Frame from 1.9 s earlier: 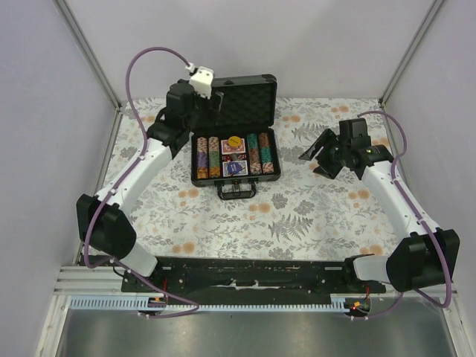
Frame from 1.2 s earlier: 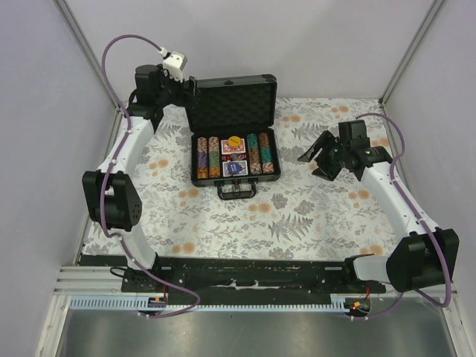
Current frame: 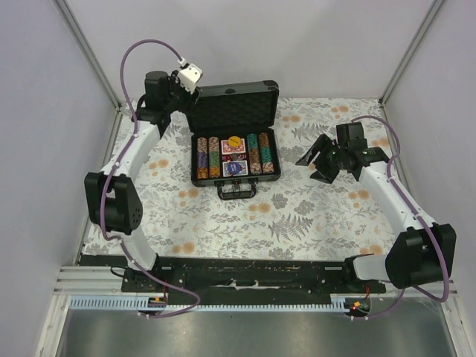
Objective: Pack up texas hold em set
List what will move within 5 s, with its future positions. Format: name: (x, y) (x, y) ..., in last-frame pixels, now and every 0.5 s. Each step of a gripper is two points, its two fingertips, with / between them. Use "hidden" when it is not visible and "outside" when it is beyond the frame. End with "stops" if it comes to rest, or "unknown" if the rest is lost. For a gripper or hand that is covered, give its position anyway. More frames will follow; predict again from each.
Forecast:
dark gray poker case: (234, 138) (237, 152) (237, 155) stops
robot's left gripper: (187, 91)/(199, 100) (186, 139)/(198, 141) (191, 177)/(203, 177) (191, 169)/(204, 168) (215, 168)/(220, 168) (206, 180)/(211, 179) (204, 179)/(209, 179) (204, 181)/(209, 180) (204, 181)/(209, 181) (204, 174)/(210, 174) (207, 149)/(219, 149)
robot's right gripper: (297, 163)/(310, 175) (298, 174)/(311, 186) (298, 182)/(310, 194) (268, 190)/(282, 198) (239, 195)/(251, 199) (233, 189)/(244, 193) (233, 184)/(241, 188) (230, 177)/(240, 182) (232, 176)/(243, 180) (237, 171)/(249, 174) (244, 181)/(246, 181)

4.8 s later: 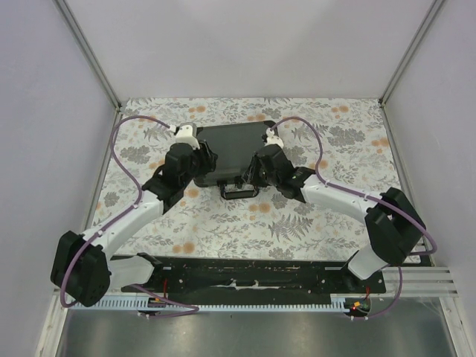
robot's left gripper: (206, 156)/(216, 155) (212, 157)/(223, 156) (212, 164)/(222, 163) (210, 164)/(220, 163) (192, 118)/(209, 114) (186, 124)/(201, 119) (196, 125)/(206, 123) (198, 124)/(204, 123) (196, 123)/(201, 122) (194, 122)/(197, 121) (193, 121)/(197, 120)
robot's right gripper: (244, 176)/(248, 176) (244, 189)/(244, 189) (241, 188)/(242, 188) (242, 187)/(242, 187) (241, 186)/(241, 186) (240, 185)/(240, 185) (240, 185)/(240, 185) (240, 184)/(240, 184) (239, 182)/(239, 182) (238, 178)/(238, 178) (238, 176)/(238, 176)

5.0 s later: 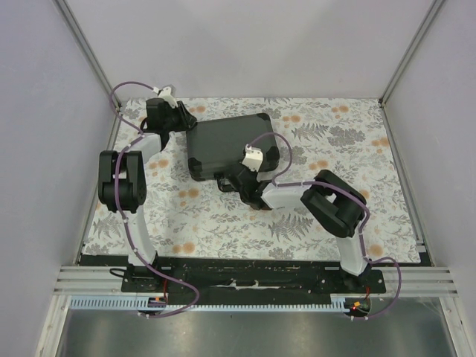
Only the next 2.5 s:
robot's left gripper: (193, 122)/(197, 121) (191, 122)/(204, 119) (174, 127)/(193, 121) (153, 182)/(175, 177) (142, 201)/(166, 196) unknown
robot's right gripper: (239, 177)/(239, 177) (256, 160)/(268, 162) (315, 166)/(344, 174) (358, 177)/(386, 185) (371, 193)/(394, 199) unknown

